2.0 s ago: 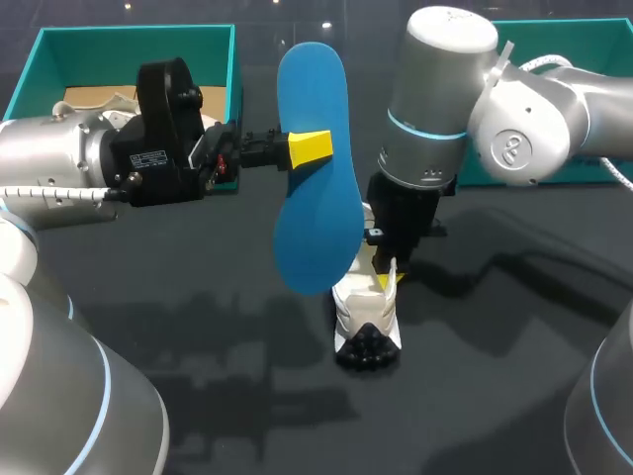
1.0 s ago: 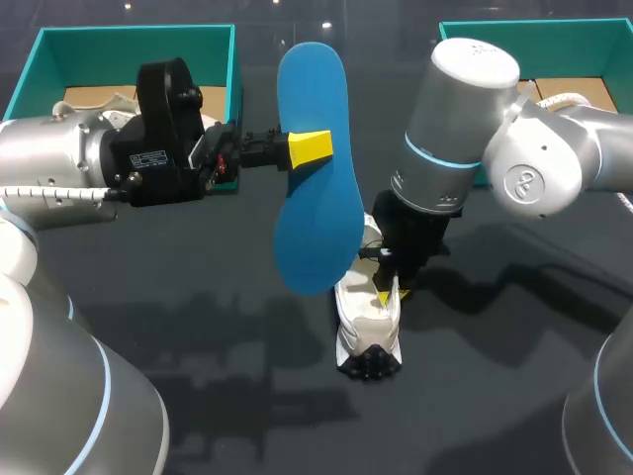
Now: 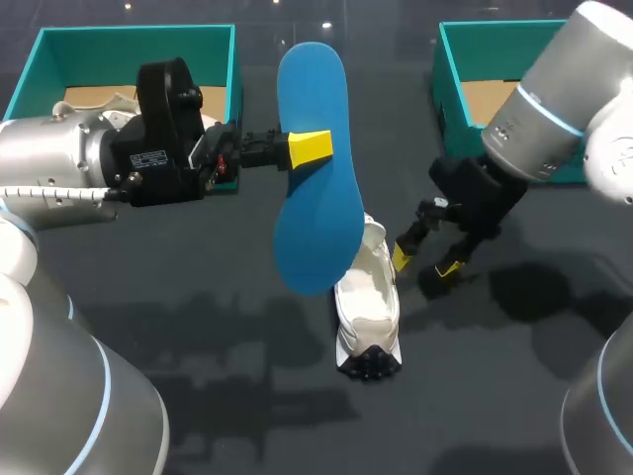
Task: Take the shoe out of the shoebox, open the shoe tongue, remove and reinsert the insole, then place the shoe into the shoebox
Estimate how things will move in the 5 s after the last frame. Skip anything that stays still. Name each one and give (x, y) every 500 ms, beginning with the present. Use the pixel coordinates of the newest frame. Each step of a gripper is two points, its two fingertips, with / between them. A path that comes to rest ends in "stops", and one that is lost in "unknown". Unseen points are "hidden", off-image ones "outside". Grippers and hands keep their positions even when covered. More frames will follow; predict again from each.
blue and black insole: (318, 171) (314, 158) (311, 145) (319, 125) (317, 123) (313, 125) (308, 128) (320, 145) (332, 163) (344, 181) (354, 179)
robot's left gripper: (331, 139)/(331, 141) (331, 139)/(331, 141) (329, 127)/(330, 130) (336, 107)/(337, 110) (334, 119)/(335, 123) (335, 133)/(335, 138) (330, 151)/(330, 154) (335, 183)/(335, 185) (345, 199)/(345, 201) (364, 205)/(363, 207) (379, 202)/(378, 204)
robot's right gripper: (396, 268)/(435, 273) (430, 248)/(452, 258) (433, 227)/(445, 247) (432, 218)/(443, 239) (443, 196)/(450, 224) (440, 186)/(446, 216) (422, 174)/(426, 207) (414, 159)/(414, 195) (406, 157)/(408, 192) (397, 145)/(399, 179) (378, 144)/(383, 179)

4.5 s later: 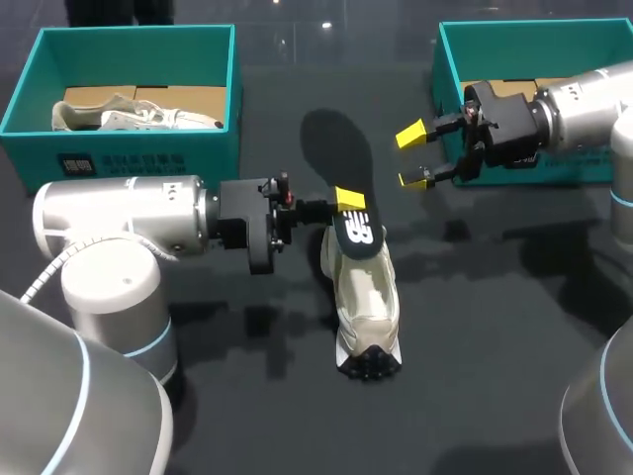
blue and black insole: (344, 181) (354, 179) (365, 176) (375, 174) (373, 173) (372, 178) (371, 188) (365, 188) (361, 192) (361, 195) (363, 197)
robot's left gripper: (364, 205)/(363, 207) (379, 202)/(378, 204) (400, 200)/(399, 201) (404, 203)/(403, 205) (402, 204)/(402, 206) (399, 199)/(397, 208) (356, 163)/(341, 196) (330, 148)/(314, 186) (345, 100)/(310, 139) (365, 61)/(321, 106) (385, 48)/(329, 84)
robot's right gripper: (397, 145)/(399, 179) (378, 144)/(383, 179) (371, 156)/(374, 180) (373, 160)/(374, 174) (378, 169)/(379, 173) (377, 173)/(377, 175) (374, 184)/(374, 186) (367, 185)/(367, 187) (360, 186)/(360, 189) (364, 191)/(364, 193) (364, 193)/(364, 195)

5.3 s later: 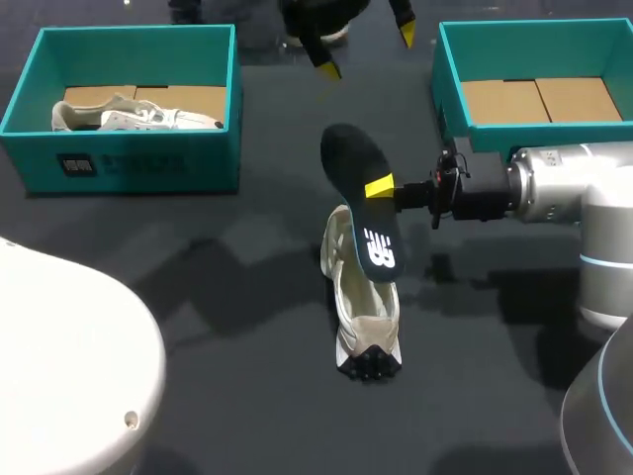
robot's left gripper: (402, 45)/(342, 74) (415, 75)/(352, 83) (413, 89)/(351, 85) (394, 101)/(330, 101) (364, 99)/(298, 109) (337, 117)/(273, 131) (324, 114)/(268, 140) (315, 132)/(270, 162) (297, 161)/(265, 191) (301, 169)/(289, 208) (334, 168)/(329, 202)

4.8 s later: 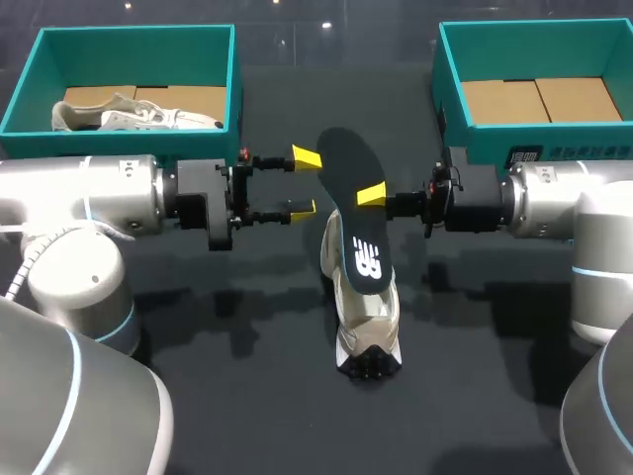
blue and black insole: (357, 207) (357, 209) (357, 209) (355, 210) (351, 212) (333, 249) (336, 272) (321, 270) (323, 288) (342, 327) (353, 322)
robot's left gripper: (320, 166)/(315, 206) (352, 171)/(348, 193) (365, 179)/(363, 190) (365, 184)/(365, 186) (359, 186)/(358, 188) (344, 222)/(343, 224) (350, 249)/(349, 252) (341, 255)/(340, 258) (344, 271)/(344, 274) (365, 316)/(365, 319) (375, 319)/(375, 323)
robot's right gripper: (357, 200)/(357, 202) (358, 202)/(357, 204) (357, 202)/(357, 204) (358, 201)/(358, 205) (389, 187)/(392, 211) (403, 208)/(412, 220) (405, 232)/(418, 218) (421, 275)/(437, 243) (425, 285)/(440, 248) (451, 311)/(463, 262) (461, 331)/(465, 276)

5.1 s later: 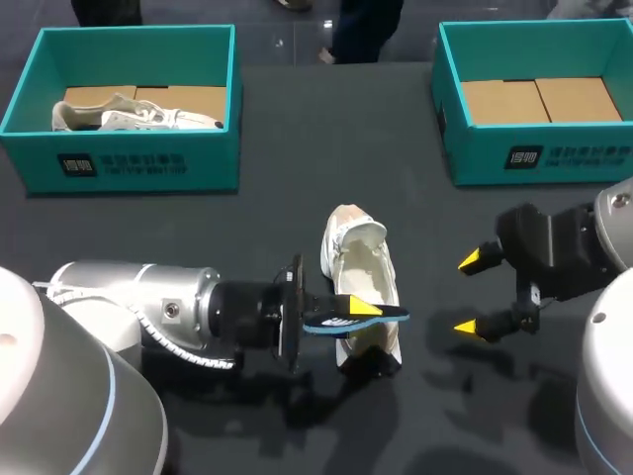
blue and black insole: (355, 319) (355, 312) (345, 311) (334, 308) (337, 300) (353, 292) (360, 291) (361, 292) (361, 293) (363, 290) (364, 286)
robot's left gripper: (381, 318)/(381, 322) (385, 308)/(384, 312) (369, 308)/(369, 312) (356, 303)/(356, 307) (357, 303)/(358, 307) (372, 298)/(372, 302) (380, 297)/(380, 301) stops
robot's right gripper: (459, 332)/(463, 278) (444, 331)/(447, 279) (425, 328)/(425, 280) (404, 333)/(406, 286) stops

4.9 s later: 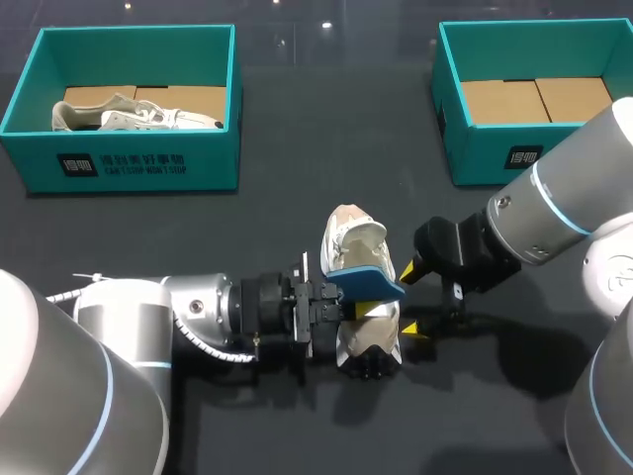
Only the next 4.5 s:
robot's left gripper: (382, 298)/(382, 302) (378, 295)/(379, 298) (376, 296)/(376, 299) (374, 295)/(374, 299) (377, 292)/(378, 300) (380, 286)/(381, 304) (382, 286)/(384, 303) (386, 301)/(386, 304) (378, 298)/(378, 301) (373, 296)/(373, 299)

